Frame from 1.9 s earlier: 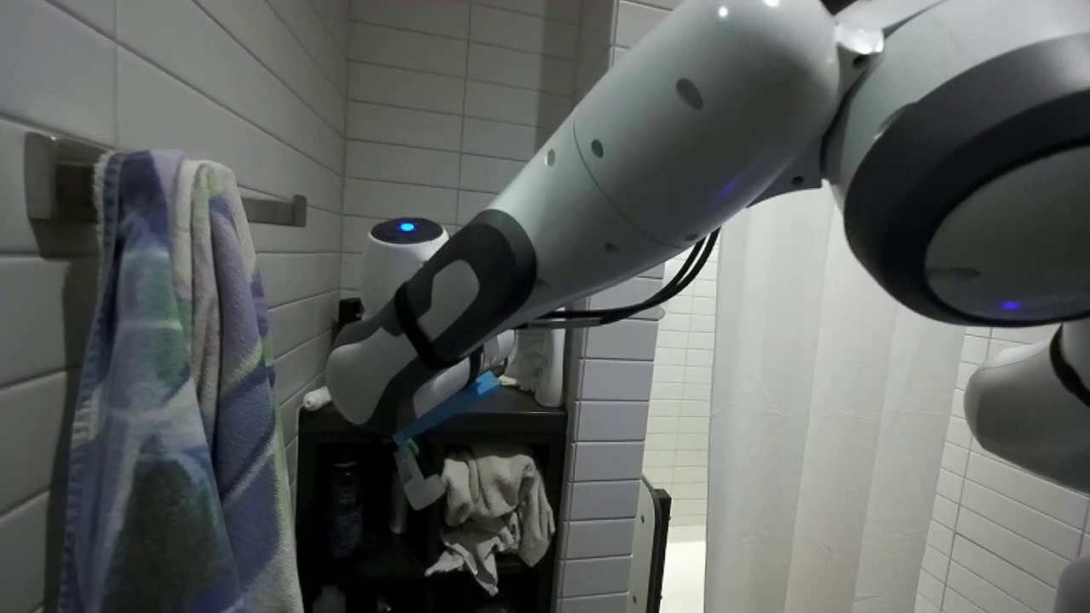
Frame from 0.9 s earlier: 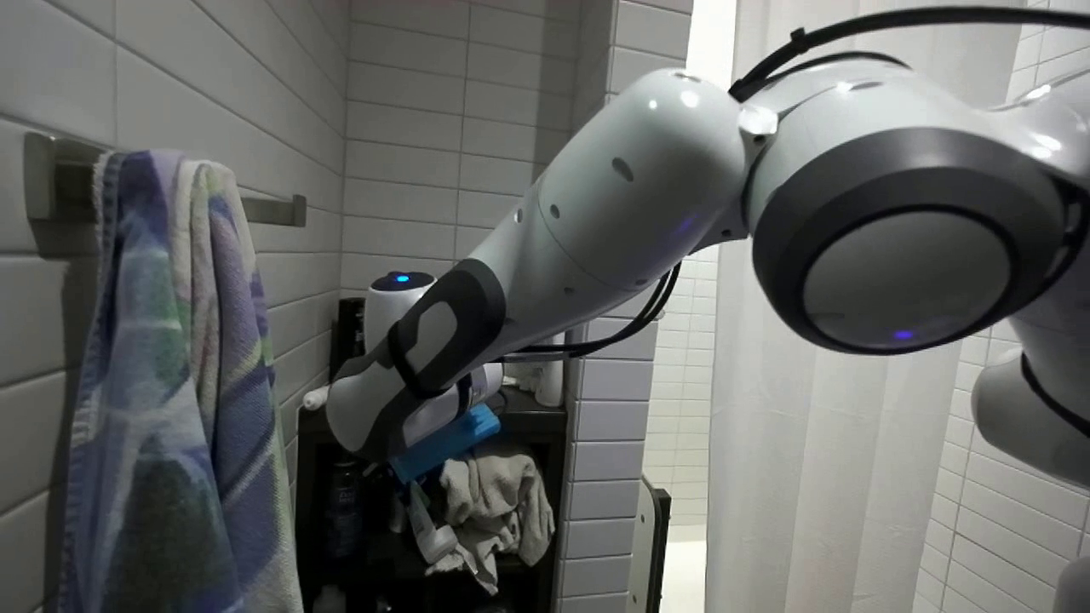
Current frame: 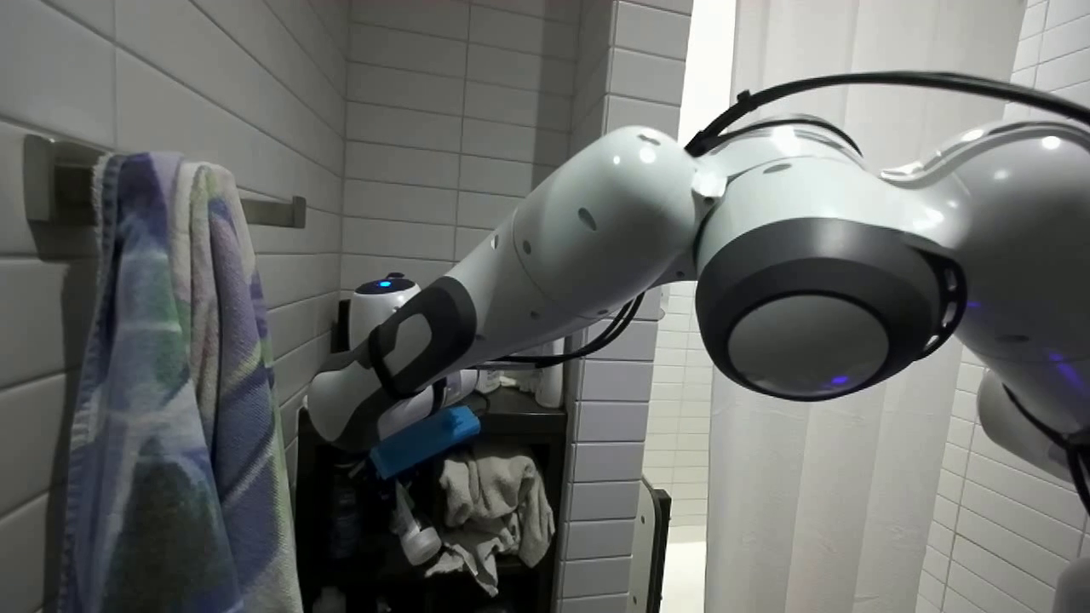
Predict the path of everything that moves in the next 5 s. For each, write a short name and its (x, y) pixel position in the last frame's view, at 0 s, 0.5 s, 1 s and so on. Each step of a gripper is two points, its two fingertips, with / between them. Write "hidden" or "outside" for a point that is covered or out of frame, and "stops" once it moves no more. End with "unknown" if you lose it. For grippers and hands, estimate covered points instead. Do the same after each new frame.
gripper: (400, 499)/(393, 503) (389, 519)/(382, 523) (414, 496)/(408, 500) (412, 501)/(406, 504) stops

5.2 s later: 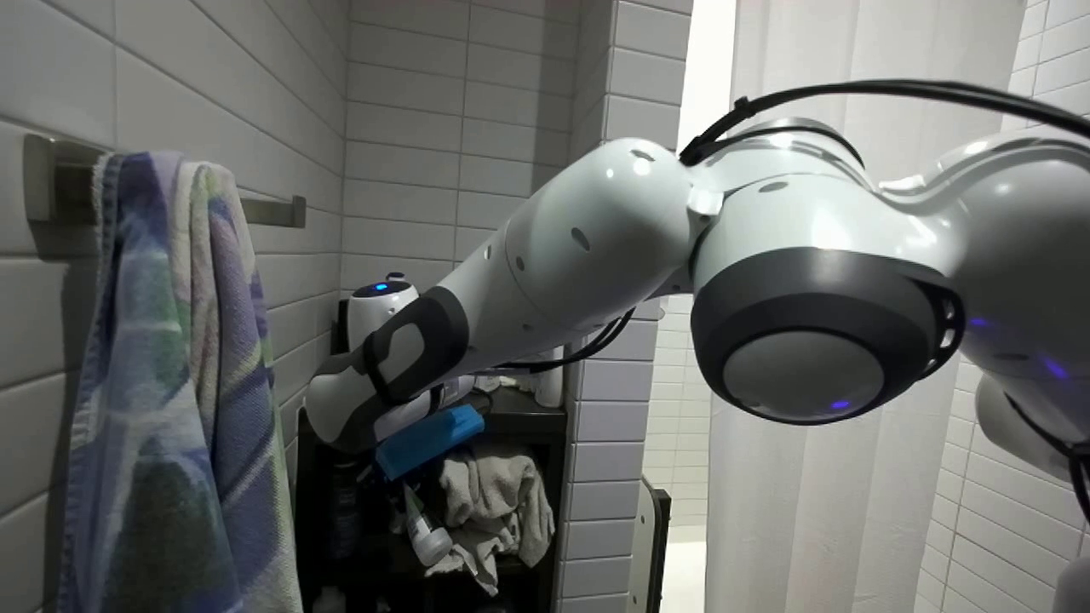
small white bottle: (424, 528) (424, 528) (424, 534) (423, 578) (408, 556) (393, 536) (399, 521) hidden hidden hidden hidden
gripper: (408, 503)/(402, 507) (408, 503)/(402, 507) (408, 505)/(402, 509) (414, 559)/(407, 562) (406, 544)/(400, 547) (395, 506)/(389, 508) (400, 489)/(394, 491) (409, 495)/(403, 497) (409, 501)/(403, 503) (404, 489)/(399, 491) (409, 480)/(403, 481)

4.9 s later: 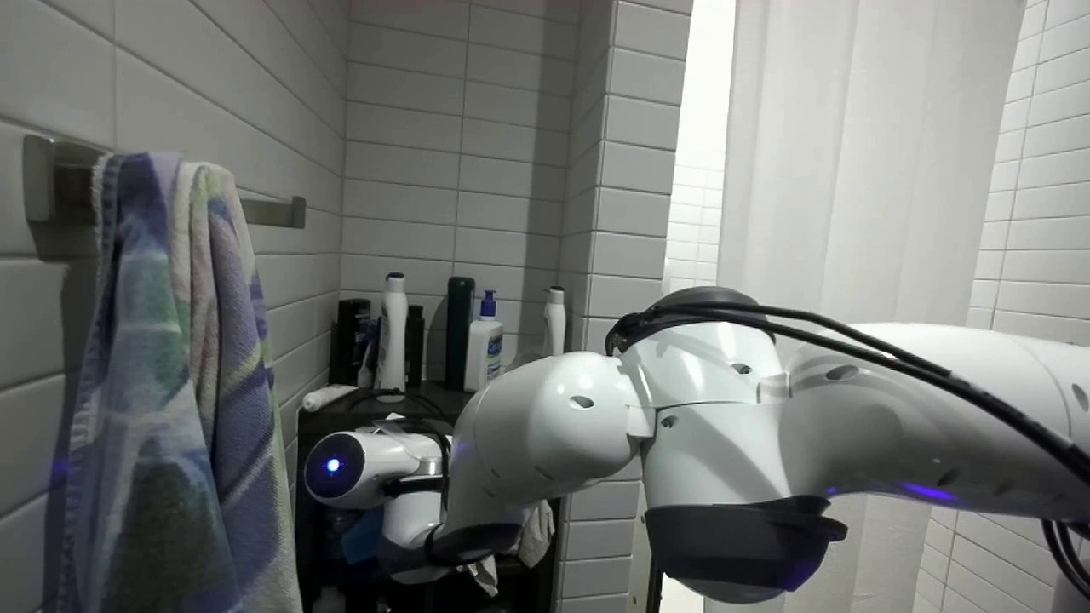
gripper: (409, 481)/(403, 483) (406, 486)/(400, 488) (406, 494)/(400, 496) (405, 484)/(395, 487) (408, 481)/(390, 488) (412, 482)/(384, 492) (414, 481)/(366, 500) (420, 485)/(372, 504) stops

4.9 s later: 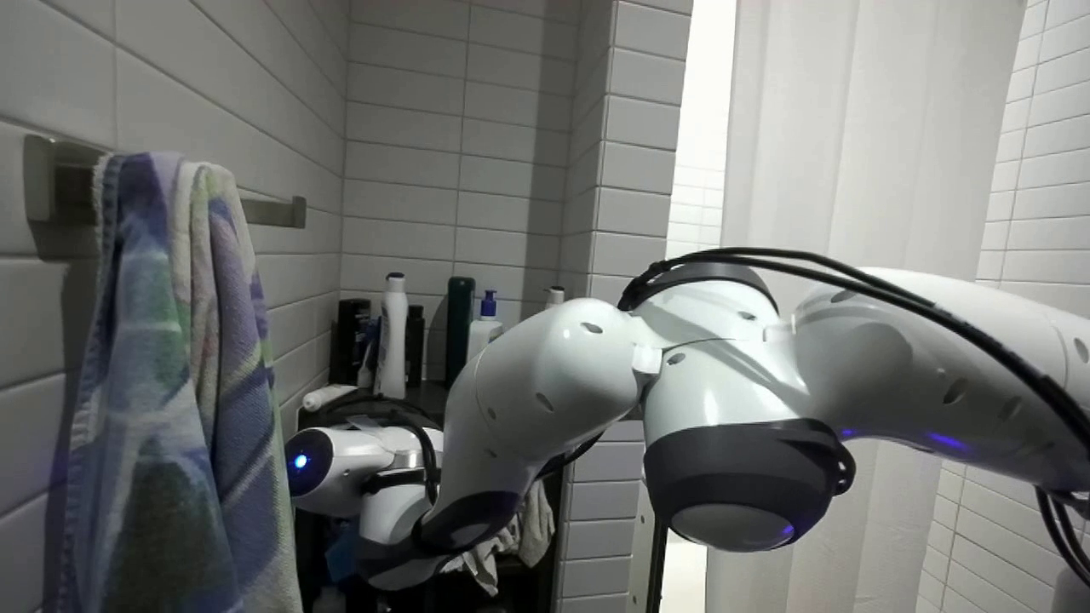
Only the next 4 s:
gripper: (425, 489)/(376, 508) (433, 491)/(383, 510) (437, 495)/(385, 516) (433, 502)/(379, 526) (435, 516)/(379, 547) (460, 521)/(406, 560) (483, 523)/(434, 572) (519, 536)/(477, 594) (575, 536)/(542, 602)

